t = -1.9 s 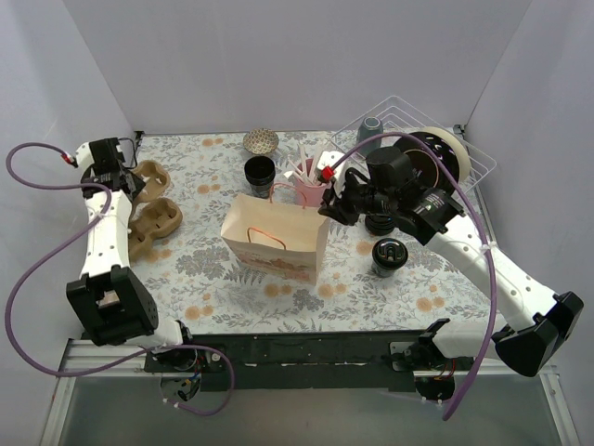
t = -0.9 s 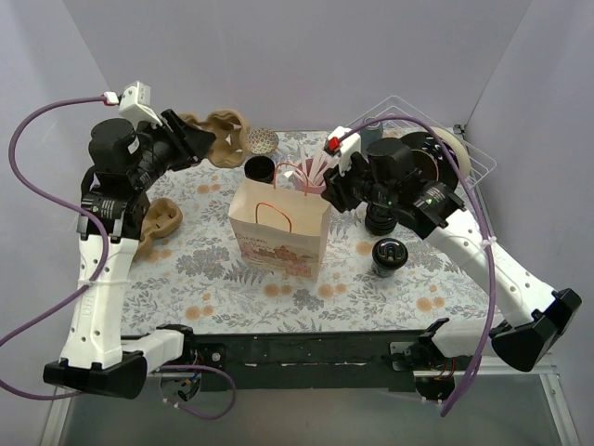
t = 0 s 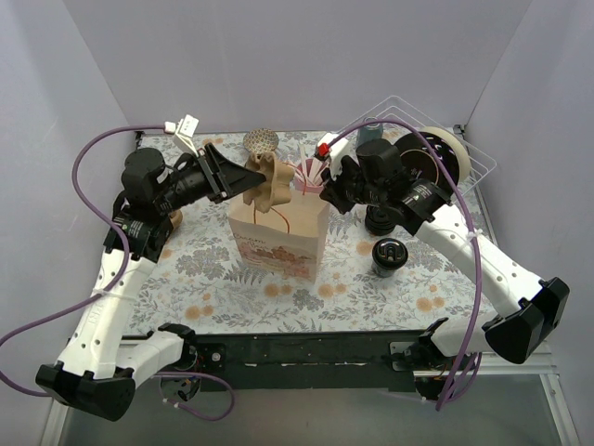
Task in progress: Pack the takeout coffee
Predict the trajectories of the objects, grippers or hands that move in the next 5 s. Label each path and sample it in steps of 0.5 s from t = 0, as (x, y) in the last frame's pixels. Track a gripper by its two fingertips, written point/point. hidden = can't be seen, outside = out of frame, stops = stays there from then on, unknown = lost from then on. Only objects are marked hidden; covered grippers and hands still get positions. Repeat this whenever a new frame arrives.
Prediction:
brown cardboard cup carrier: (268, 183) (263, 191) (254, 180) (252, 181) (249, 181) (247, 182) (248, 201) (252, 210) (260, 216) (263, 213) (266, 210)
robot's left gripper: (258, 178)/(263, 175) (253, 187)/(261, 185) (246, 177)/(256, 174) (242, 184)/(251, 180) (237, 185)/(247, 179) (238, 185)/(247, 178) (238, 204)/(248, 200) (244, 212)/(255, 209) (250, 211)/(261, 207) (256, 205)/(267, 201) (257, 207)/(267, 204)
robot's right gripper: (320, 195)/(320, 195) (317, 195)/(317, 195) (317, 200)/(317, 200) (315, 198)/(315, 198) (310, 203)/(310, 203) (311, 203)/(311, 203) (311, 200)/(311, 200) (303, 202)/(303, 202) stops

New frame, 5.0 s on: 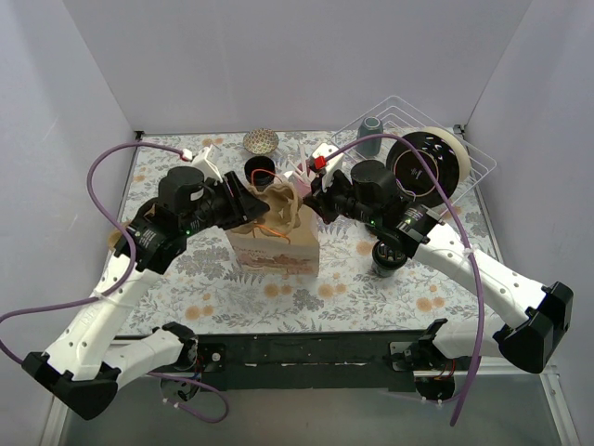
brown cardboard cup carrier: (266, 210) (259, 220) (250, 224) (250, 225) (251, 226) (249, 224) (246, 219) (243, 220) (242, 221) (242, 226) (244, 233)
paper bag with orange handles: (274, 236) (264, 242) (248, 244) (248, 244) (247, 244) (246, 243) (245, 242) (244, 242) (244, 243) stops
robot's left gripper: (257, 209)/(268, 206) (249, 220)/(260, 216) (240, 223)/(252, 220) (240, 223)/(253, 221) (241, 222)/(253, 220) (239, 222)/(252, 221) (232, 212)/(246, 211) (225, 215)/(239, 214) (222, 218)/(236, 217) (226, 226)/(239, 225) (225, 237)/(244, 235)
robot's right gripper: (302, 199)/(302, 199) (303, 199)/(303, 199) (302, 201)/(302, 201) (288, 200)/(292, 194) (279, 204)/(282, 199) (282, 200)/(282, 200) (280, 203)/(280, 203) (280, 201)/(280, 201) (276, 201)/(276, 201) (274, 203)/(274, 203) (271, 202)/(271, 202)

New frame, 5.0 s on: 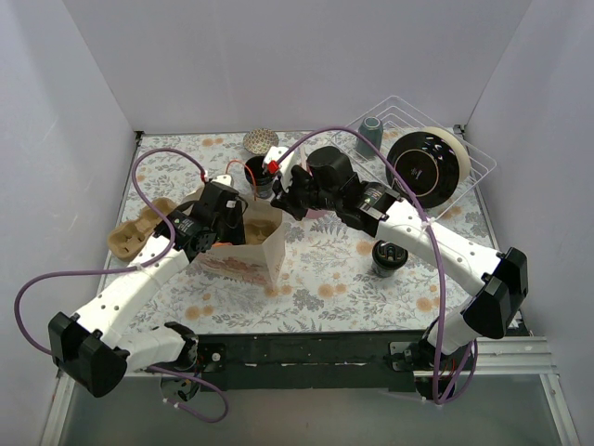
brown cardboard cup carrier: (244, 233) (244, 234) (245, 236) (248, 242) (255, 245) (263, 246) (266, 247) (266, 248) (268, 250) (275, 258) (281, 266)
paper bag with orange handles: (239, 242) (238, 242) (237, 242) (244, 242) (249, 242) (253, 242) (255, 242) (256, 242) (258, 245) (266, 254) (273, 264)
robot's left gripper: (228, 237)/(242, 236) (219, 214)/(251, 211) (198, 200)/(232, 200) (186, 202)/(219, 208) (184, 163)/(221, 169) (191, 178)/(226, 178) (187, 199)/(219, 199) (190, 224)/(220, 227) (206, 221)/(221, 223) (235, 221)/(237, 221) (236, 230)/(238, 230)
robot's right gripper: (271, 202)/(271, 202) (270, 203)/(270, 203) (273, 205)/(273, 205) (285, 217)/(285, 217) (292, 204)/(292, 204) (292, 206)/(292, 206) (290, 205)/(290, 205) (286, 208)/(286, 208) (290, 210)/(290, 210) (309, 220)/(314, 201) (319, 243)/(327, 227)

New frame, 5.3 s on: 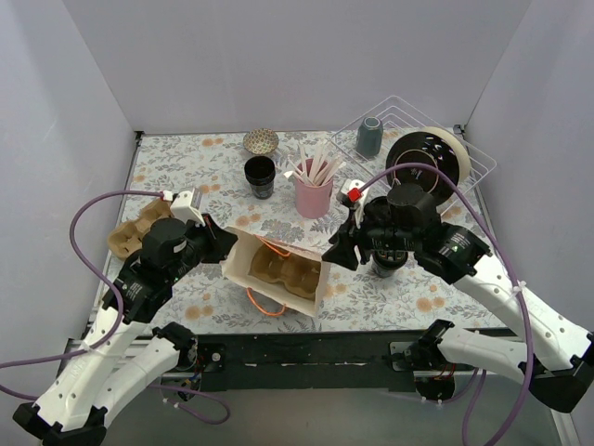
brown cardboard cup carrier: (285, 270) (287, 270) (289, 269) (290, 269) (290, 275) (294, 264) (300, 253) (300, 249) (295, 246) (297, 249) (295, 255)
paper bag with orange handles: (278, 269) (280, 267) (282, 265) (284, 262) (283, 269) (289, 261) (298, 251) (299, 248) (294, 243) (297, 244) (295, 253)
robot's left gripper: (235, 235)/(237, 235) (234, 234)/(236, 233) (230, 231)/(231, 229) (238, 233)/(239, 231) (240, 237)/(242, 235) (246, 234)/(250, 230) (264, 235)/(265, 234) (257, 227)/(259, 227) (259, 241)/(261, 241) (262, 243)/(263, 243) (261, 251)/(262, 251)
robot's right gripper: (321, 256)/(328, 241) (314, 239)/(322, 226) (318, 213)/(329, 205) (318, 228)/(330, 225) (319, 263)/(331, 260) (330, 265)/(330, 265) (341, 214)/(341, 214) (344, 223)/(344, 223) (338, 227)/(338, 227) (340, 229)/(340, 229) (341, 240)/(343, 238)

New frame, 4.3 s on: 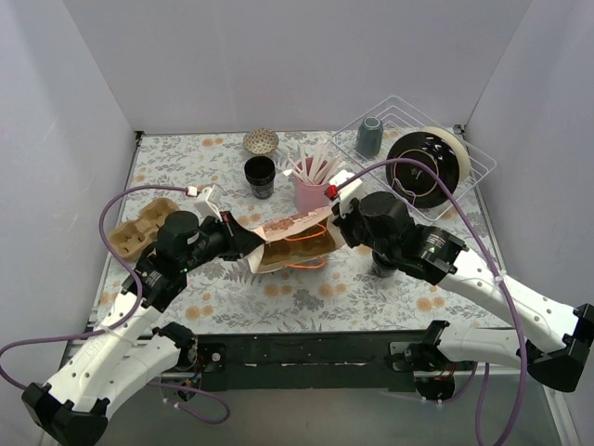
brown cardboard cup carrier: (298, 247) (296, 253) (295, 256) (294, 256) (296, 260) (298, 267) (301, 274) stops
paper bag with orange handles: (297, 241) (296, 250) (294, 255) (293, 256) (295, 259) (297, 263) (299, 266) (299, 267) (300, 265) stops
robot's left gripper: (263, 239)/(264, 238) (262, 249)/(263, 249) (258, 251)/(260, 251) (257, 250)/(258, 250) (259, 235)/(261, 235) (257, 235)/(261, 235) (250, 231)/(267, 226) (239, 223)/(260, 218) (246, 250)/(262, 246) (258, 245)/(260, 244) (257, 242)/(259, 241)
robot's right gripper: (336, 219)/(336, 219) (343, 238)/(343, 238) (342, 221)/(360, 212) (348, 203)/(368, 197) (380, 199)/(407, 199) (372, 232)/(400, 234) (356, 219)/(380, 220) (366, 219)/(391, 221) (380, 238)/(413, 240) (380, 244)/(411, 245) (377, 248)/(406, 249)

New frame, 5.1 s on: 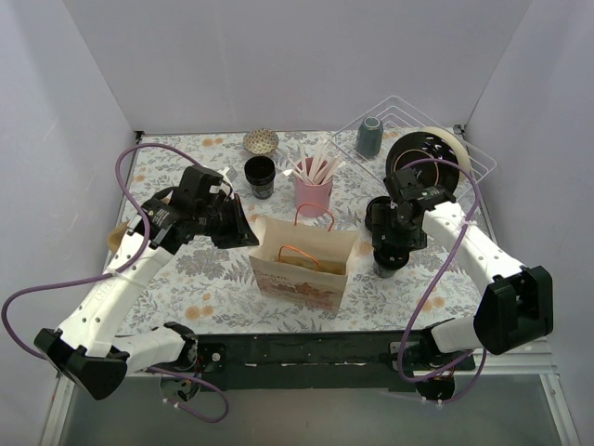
brown cardboard cup carrier: (303, 272) (302, 271) (302, 271) (302, 264) (302, 258) (306, 258) (306, 254) (299, 246) (292, 237) (296, 239) (301, 241)
paper bag with orange handles: (303, 262) (302, 261) (302, 261) (303, 253) (304, 246) (306, 245) (304, 243) (300, 238) (297, 233) (300, 238) (304, 244)
black lidded coffee cup: (391, 258) (392, 259) (392, 260) (387, 229) (383, 198) (348, 193) (299, 224) hidden hidden hidden hidden
robot's left gripper: (257, 242)/(259, 241) (256, 240)/(258, 240) (255, 240)/(257, 239) (257, 236)/(259, 235) (260, 227)/(262, 226) (261, 227)/(263, 226) (259, 224)/(261, 224) (252, 223)/(253, 223) (257, 237)/(259, 238) (264, 236)/(266, 237) (264, 248)/(266, 250)
robot's right gripper: (377, 248)/(406, 249) (379, 250)/(408, 251) (381, 251)/(408, 253) (384, 249)/(410, 247) (381, 196)/(407, 186) (365, 194)/(383, 174) (306, 231)/(319, 204) (302, 253)/(315, 222) (300, 242)/(313, 212) (302, 225)/(313, 195) (312, 248)/(318, 218)

